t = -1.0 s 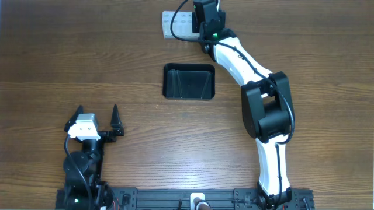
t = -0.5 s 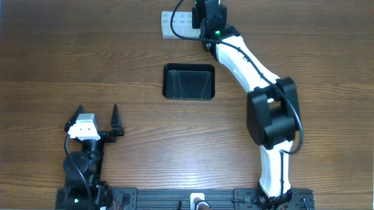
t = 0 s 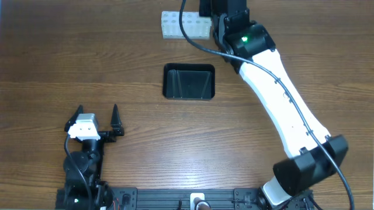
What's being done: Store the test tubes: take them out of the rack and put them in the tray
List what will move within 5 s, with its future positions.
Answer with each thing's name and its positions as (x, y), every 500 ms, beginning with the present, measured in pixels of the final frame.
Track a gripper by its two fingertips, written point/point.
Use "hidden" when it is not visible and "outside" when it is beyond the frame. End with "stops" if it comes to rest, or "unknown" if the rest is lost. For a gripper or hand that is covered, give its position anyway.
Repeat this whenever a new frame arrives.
clear test tube: hidden (199, 63) (191, 80) (191, 84) (187, 84) (183, 84) stops
right gripper: (214, 14)/(219, 14) (199, 57)/(204, 57) (189, 72)/(194, 72) (196, 73)/(204, 73) (227, 58)/(249, 58) (258, 42)/(294, 43) (268, 64)/(309, 66) (263, 102)/(301, 103) (254, 105)/(289, 105) (255, 105)/(290, 106) (261, 104)/(296, 107)

